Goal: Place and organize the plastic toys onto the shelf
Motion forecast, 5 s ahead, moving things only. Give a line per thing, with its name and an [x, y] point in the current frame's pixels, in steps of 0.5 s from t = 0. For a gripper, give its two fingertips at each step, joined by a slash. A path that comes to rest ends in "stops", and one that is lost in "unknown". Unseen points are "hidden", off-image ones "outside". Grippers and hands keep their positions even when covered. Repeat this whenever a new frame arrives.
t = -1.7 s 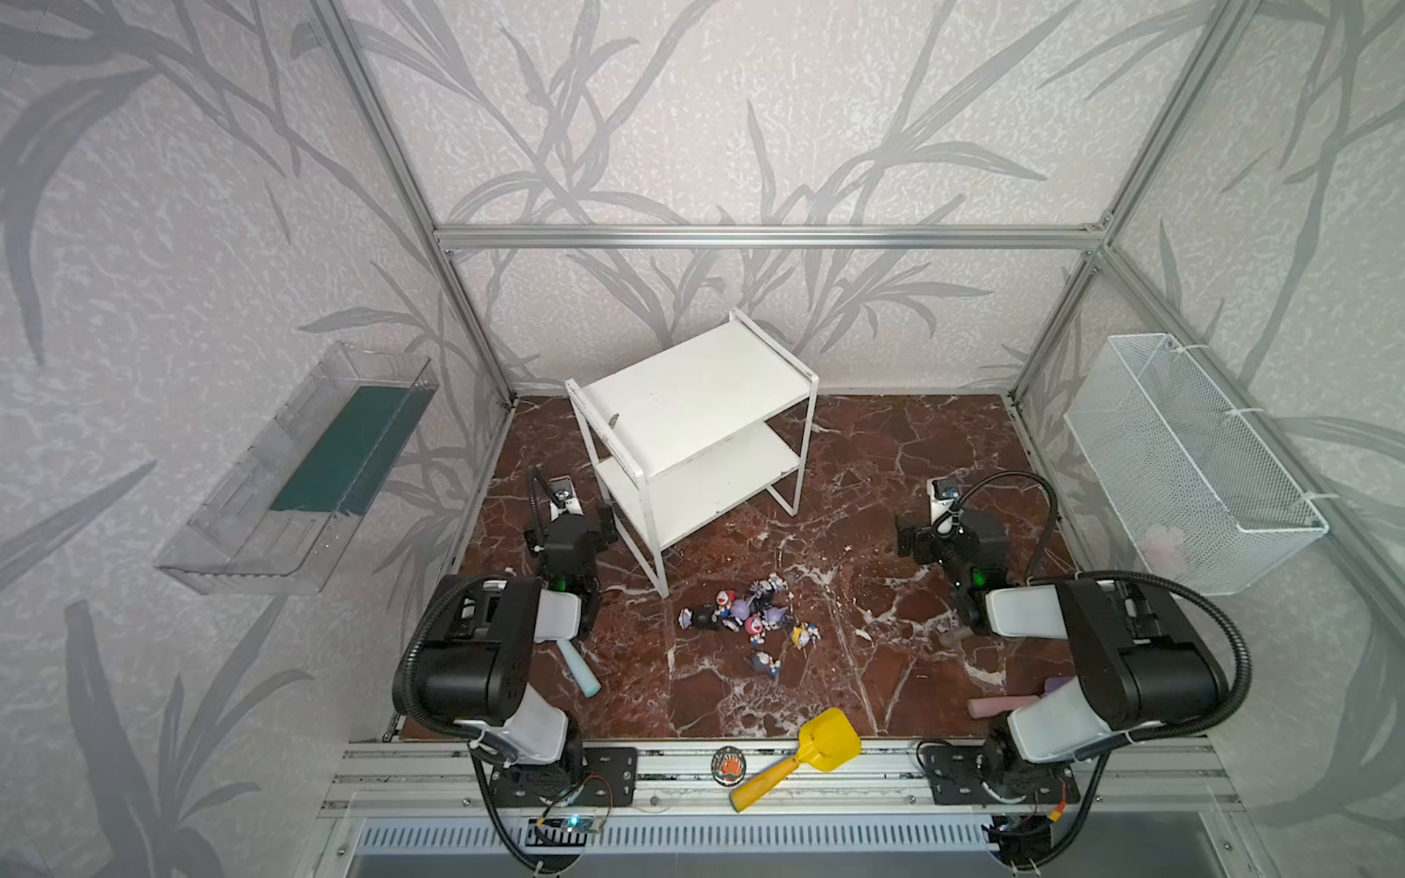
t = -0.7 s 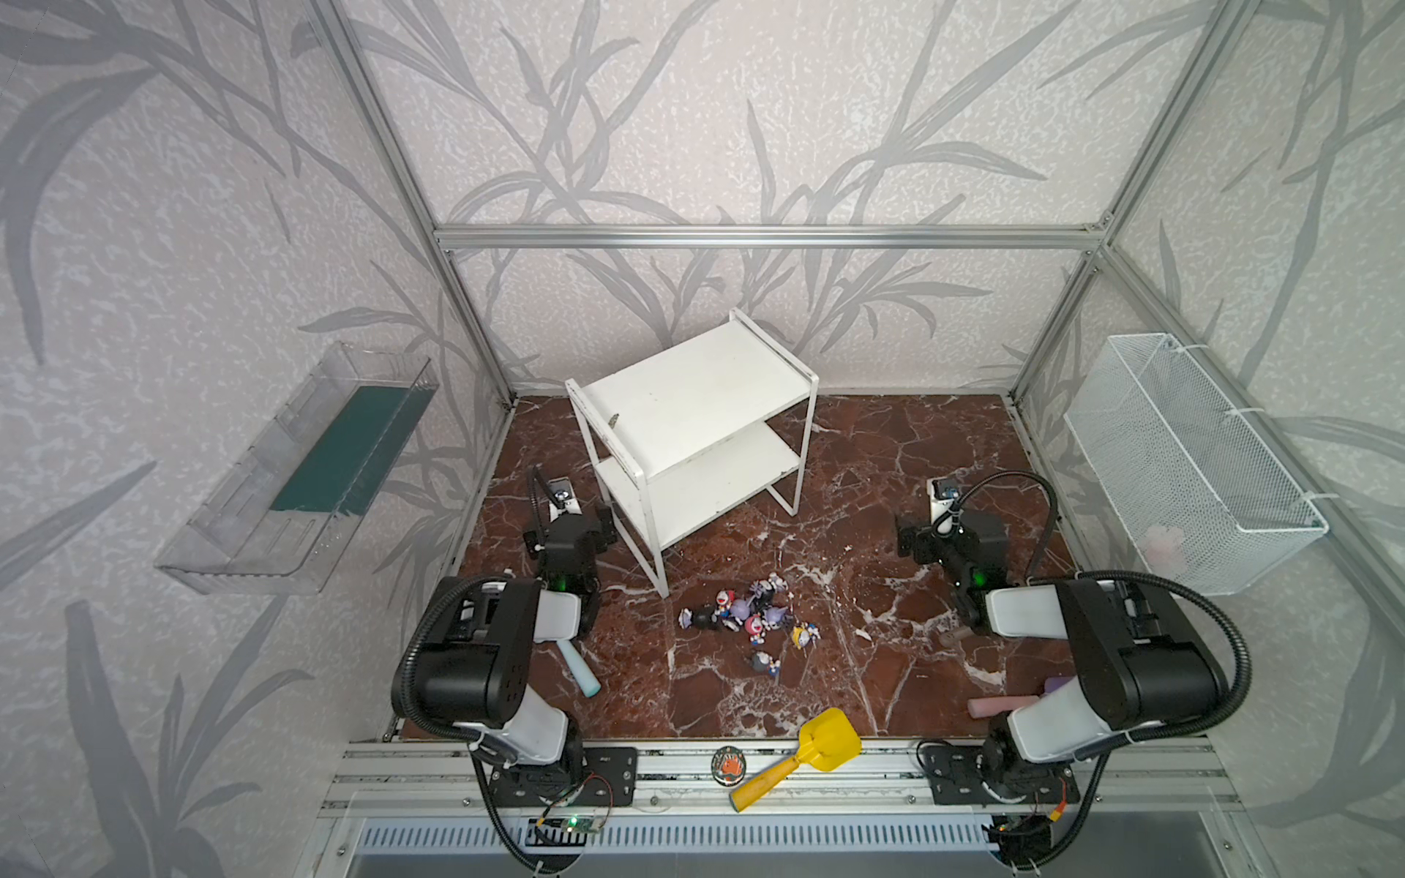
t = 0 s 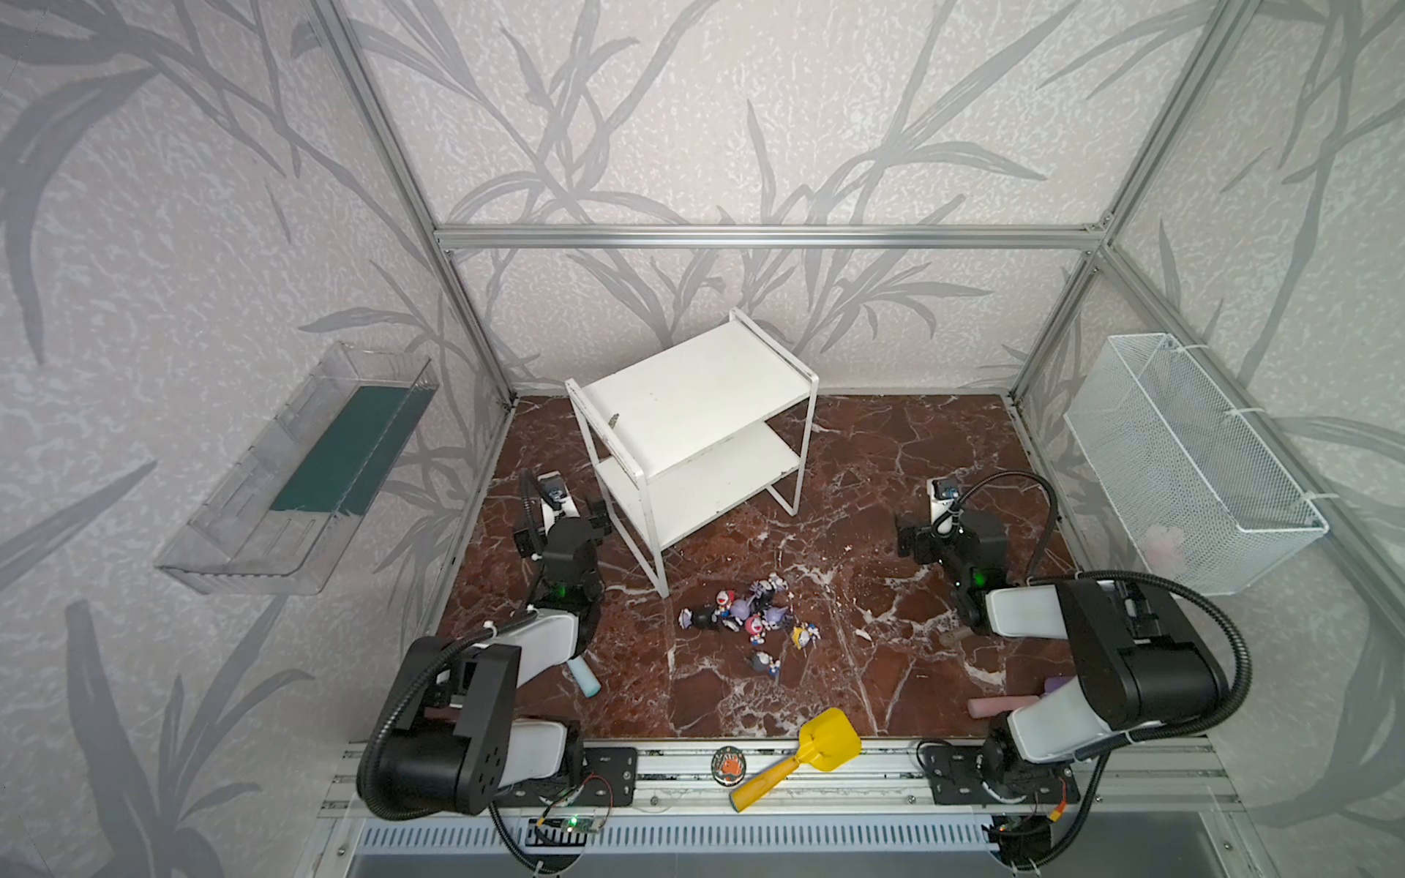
light purple toy figure: [773, 617] [773, 617] [773, 617] [773, 617] [773, 617] [773, 617] [773, 615] [775, 608] [779, 613] [789, 624] [794, 653]
robot's left gripper: [527, 505]/[583, 489] [480, 496]/[540, 461] [515, 537]/[586, 525] [596, 572]/[650, 590] [648, 592]/[682, 627] [658, 586]/[691, 619] [681, 585]/[718, 615] [701, 583]/[743, 620] [725, 584]/[759, 638] [760, 607]/[776, 679] [764, 615]/[772, 677]
robot's right gripper: [897, 516]/[946, 508] [897, 516]/[946, 508] [878, 519]/[926, 502] [831, 556]/[875, 525] [798, 646]/[832, 616] [778, 629]/[800, 612] [772, 617]/[779, 612] [781, 603]/[781, 603] [791, 610]/[791, 610] [793, 614]/[793, 614] [808, 643]/[808, 642]

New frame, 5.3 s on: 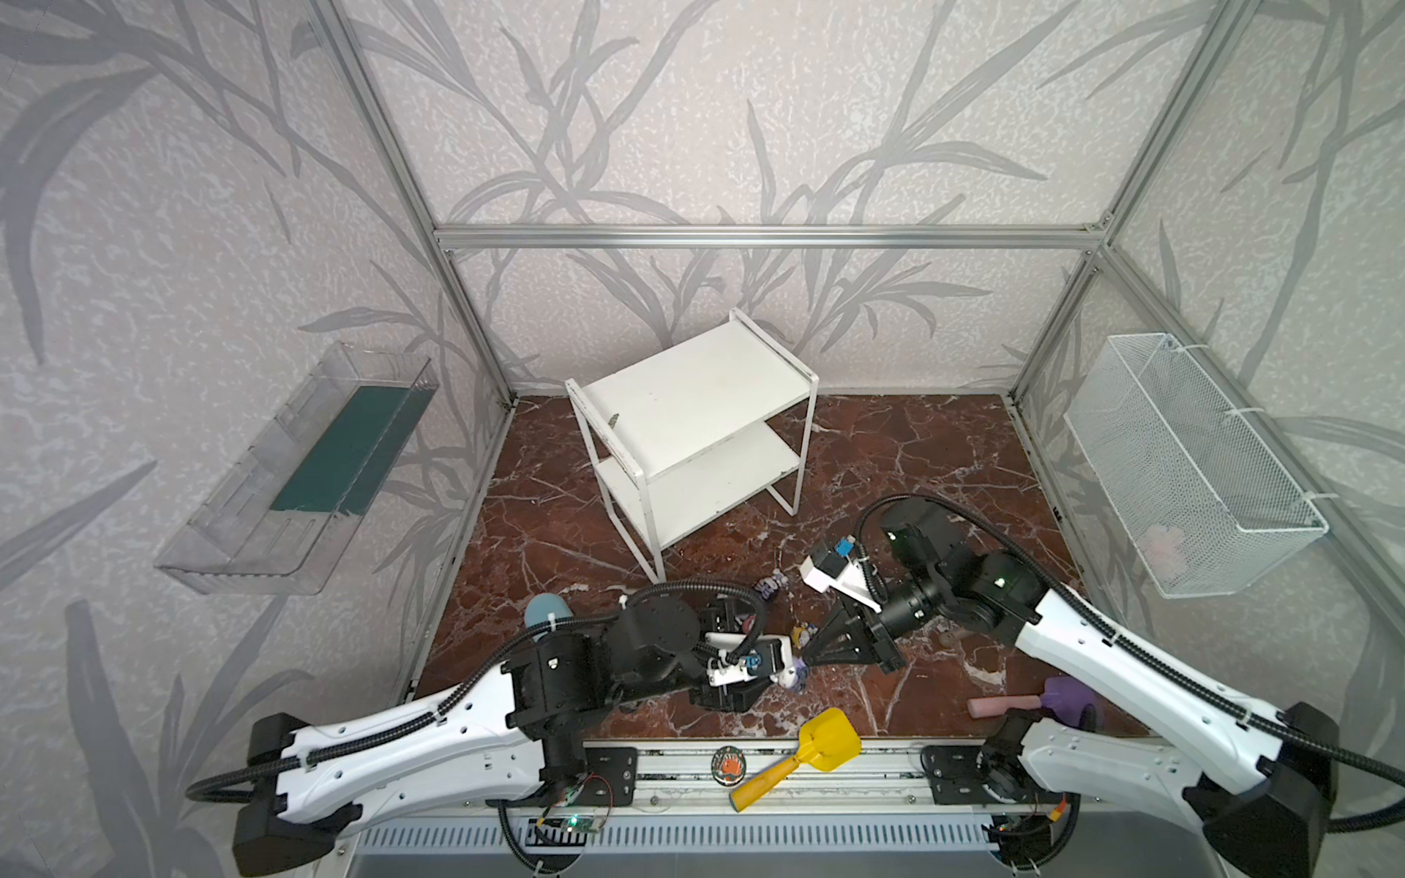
light purple toy figure: [795, 667] [790, 678] [790, 676] [801, 632] [831, 611] [844, 599] [844, 581] [845, 579] [845, 575] [856, 569] [896, 598]
robot's left gripper: [771, 617]/[776, 680] [782, 657]/[781, 696] [783, 658]/[784, 678] [797, 614]/[802, 628] [825, 596]/[832, 605] [835, 583]/[842, 590] [834, 565]/[841, 572] [834, 562]/[841, 569] [834, 561]/[840, 567] [819, 542]/[854, 575] [741, 505]/[797, 547]
robot's right gripper: [804, 661]/[804, 661] [797, 671]/[797, 671] [797, 663]/[796, 660] [807, 613]/[813, 589] [815, 581]/[836, 571] [839, 579]/[866, 573] [848, 569]/[875, 570] [833, 564]/[855, 570] [840, 554]/[850, 557] [854, 546]/[859, 548] [864, 528]/[867, 528]

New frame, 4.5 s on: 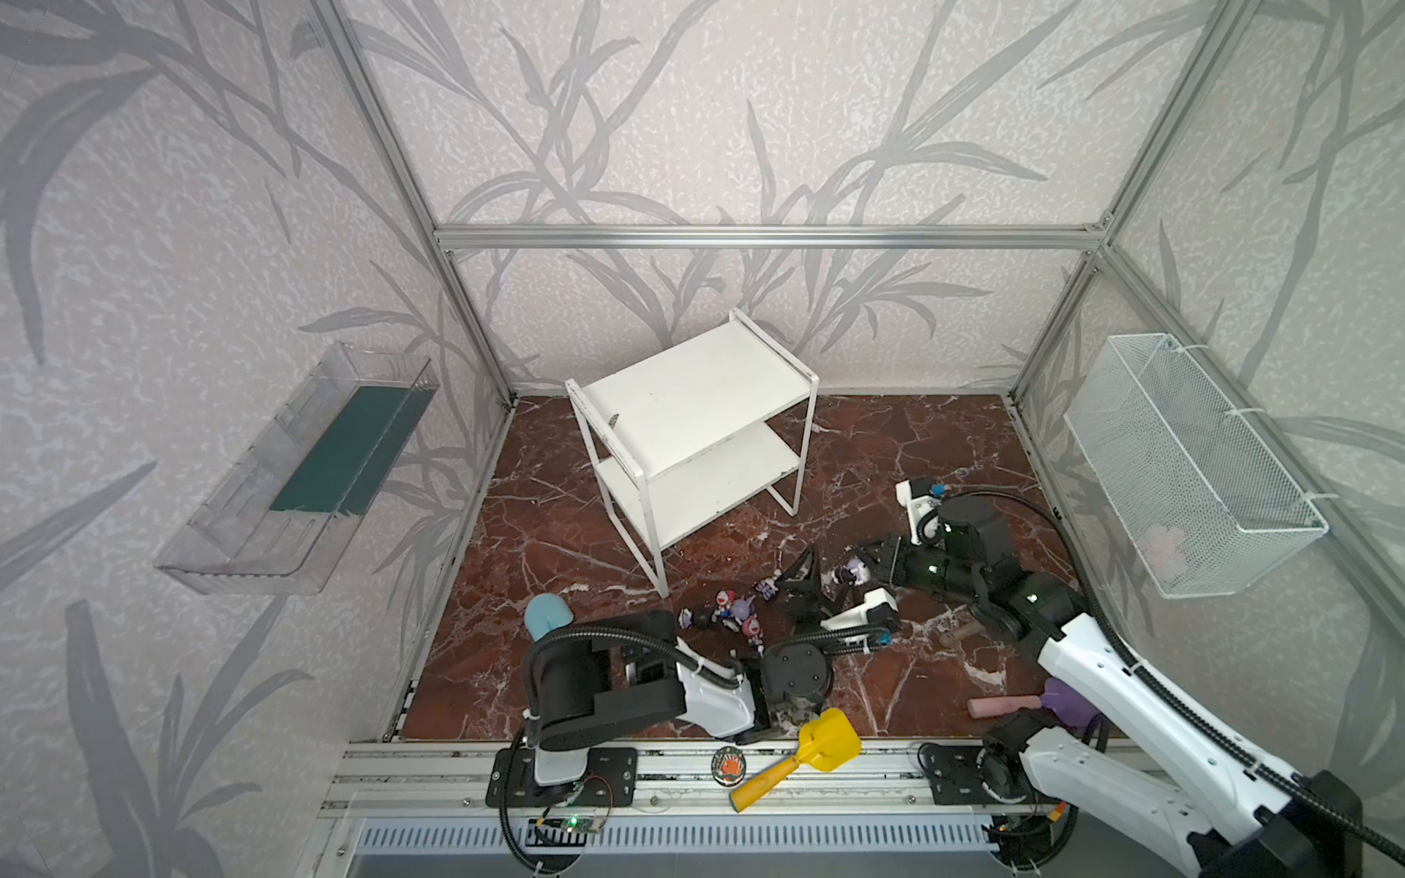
light purple toy figure: [856, 569] [896, 598] [936, 628] [959, 645] [958, 644] [937, 629] [892, 592] [848, 556] [833, 547] stops
robot's left gripper: [819, 542]/[854, 575] [741, 505]/[797, 547] [709, 523]/[757, 583] [680, 560]/[722, 628] [678, 569]/[718, 639] [687, 567]/[726, 634] [689, 563]/[729, 628] [693, 554]/[734, 617] [692, 549]/[733, 610] [694, 545]/[736, 605] [693, 541]/[736, 599]
robot's right gripper: [854, 546]/[859, 548] [864, 528]/[867, 528] [878, 557]/[910, 560] [932, 612]/[986, 638] [919, 619]/[967, 652] [912, 607]/[958, 637] [837, 552]/[879, 556] [851, 574]/[887, 574] [824, 551]/[849, 561] [821, 543]/[835, 552] [830, 546]/[845, 551]

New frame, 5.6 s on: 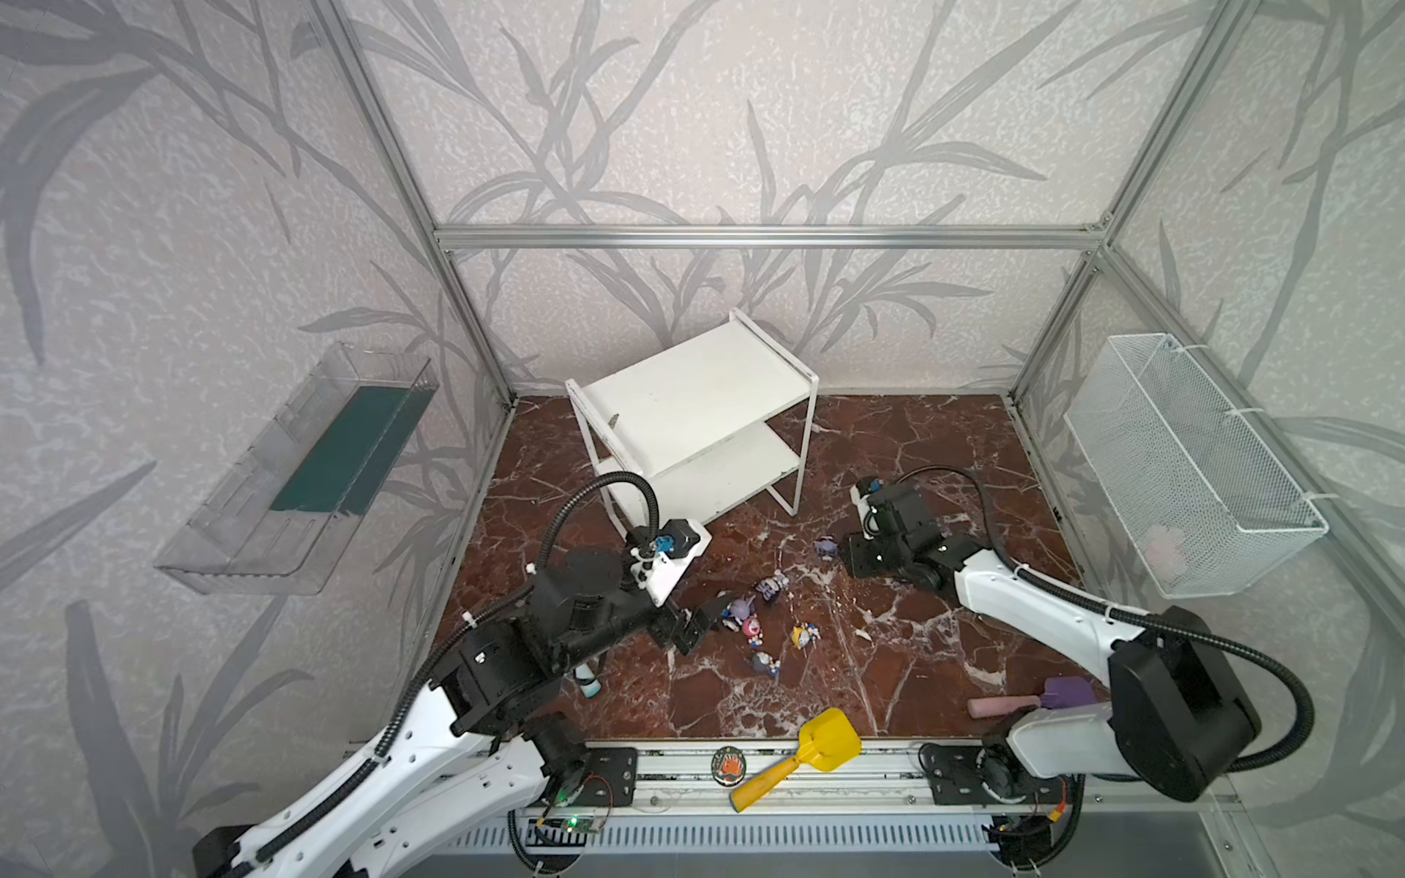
light purple toy figure: [828, 549] hidden hidden hidden hidden [848, 498] [825, 450] [736, 442] [659, 444] stops
robot's left gripper: [691, 538]/[734, 594] [697, 544]/[737, 603] [710, 557]/[748, 612] [712, 559]/[750, 613] [704, 562]/[744, 615] [688, 565]/[731, 616] [672, 564]/[717, 614] [605, 547]/[664, 587] [592, 550]/[653, 585] stops
robot's right gripper: [837, 549]/[858, 546] [815, 566]/[842, 561] [812, 557]/[836, 554] [816, 553]/[833, 551] [825, 547]/[840, 544] [850, 516]/[865, 509] [830, 467]/[843, 457] [729, 461]/[742, 449] [657, 464]/[673, 451] stops

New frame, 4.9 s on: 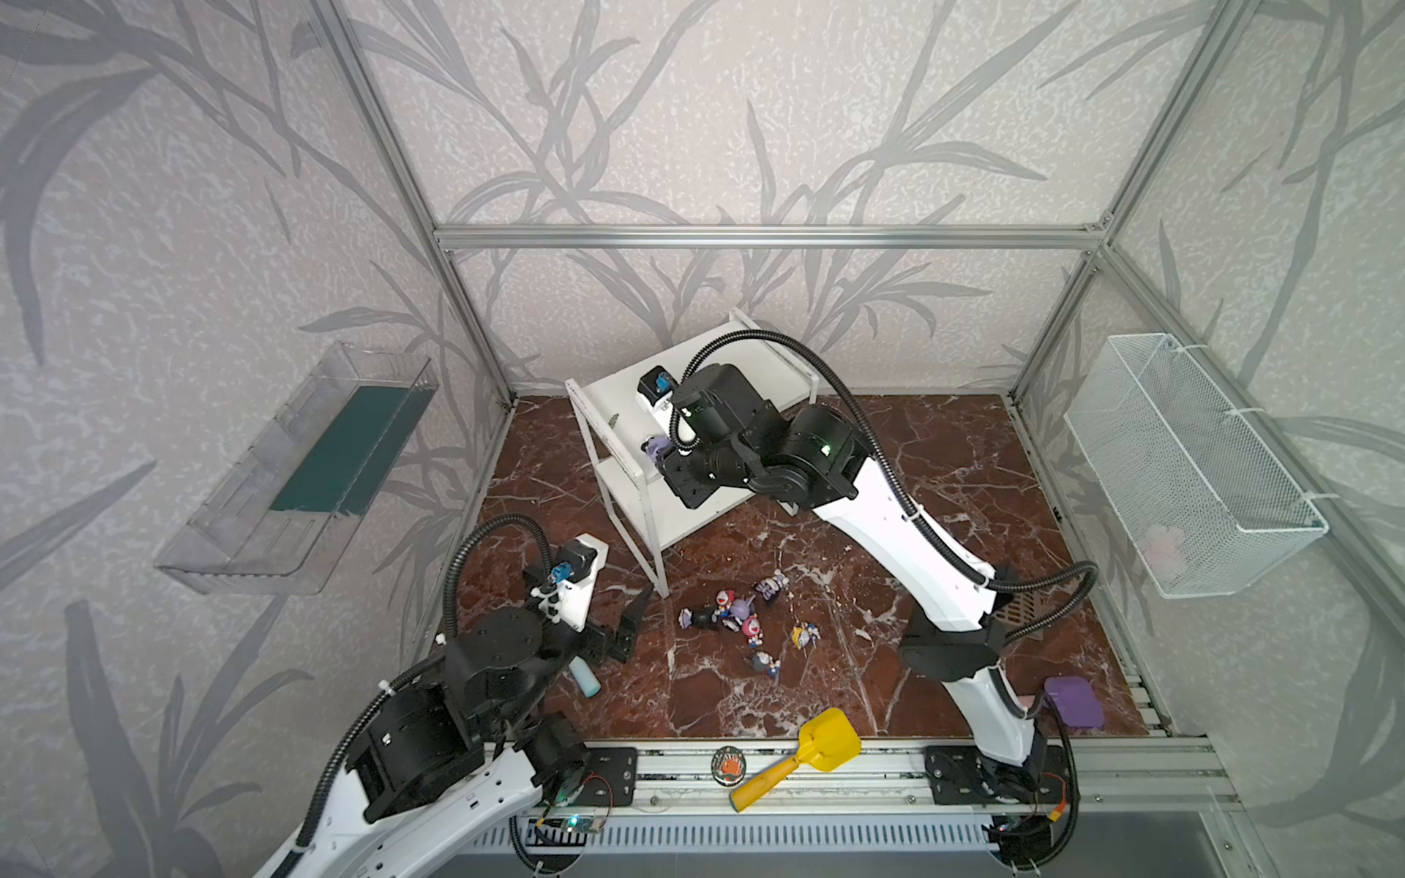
robot's left gripper: [592, 552]/[653, 588] [592, 552]/[653, 588] [611, 556]/[669, 595] [657, 568]/[704, 617] stops
robot's right gripper: [657, 465]/[676, 449] [650, 464]/[678, 441] [743, 492]/[791, 446] [798, 600]/[841, 567] [793, 567]/[812, 559] [766, 565]/[782, 559] [781, 585]/[796, 579] [795, 608]/[813, 599] [773, 609]/[801, 592] [766, 607]/[790, 591] [768, 605]/[785, 593]

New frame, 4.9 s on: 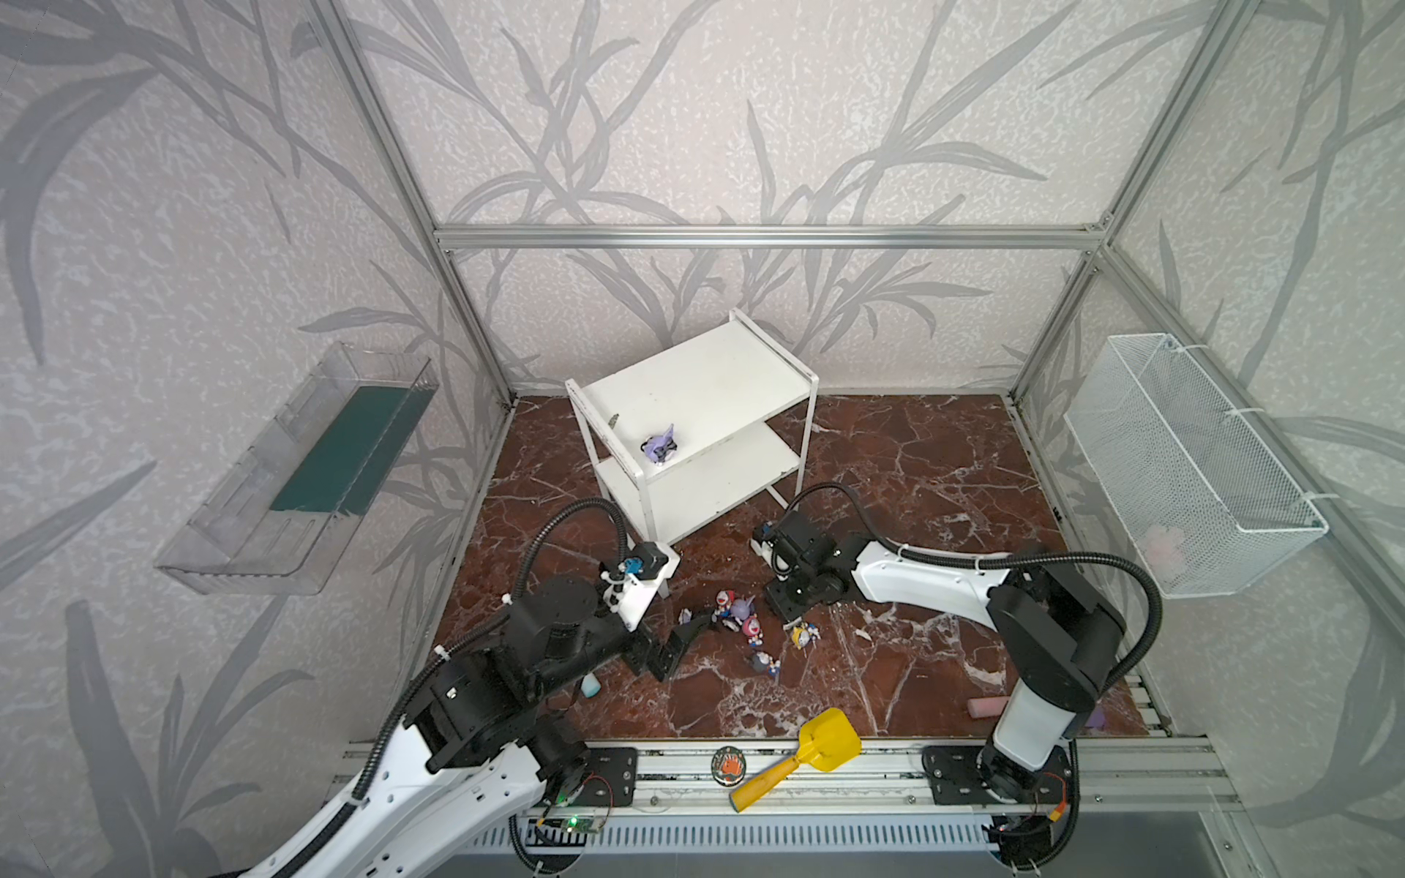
black-eared toy figure: [779, 604] [781, 602] [792, 566] [776, 509] [732, 441] [706, 417] [699, 418] [694, 422] stops
robot's left gripper: [664, 568]/[708, 618] [662, 566]/[707, 616] [662, 566]/[707, 616] [645, 555]/[695, 601] [622, 547]/[677, 588] [617, 538]/[674, 577] [624, 530]/[680, 571] [621, 527]/[678, 568] [622, 528]/[678, 569] stops
robot's right gripper: [767, 606]/[787, 593] [770, 598]/[782, 590] [782, 556]/[793, 547] [772, 510]/[782, 497] [724, 434]/[735, 420] [698, 417]/[710, 404] [693, 412]/[705, 401] [682, 416]/[699, 402] [681, 428]/[709, 403] [772, 476]/[814, 434] [766, 604]/[788, 573]

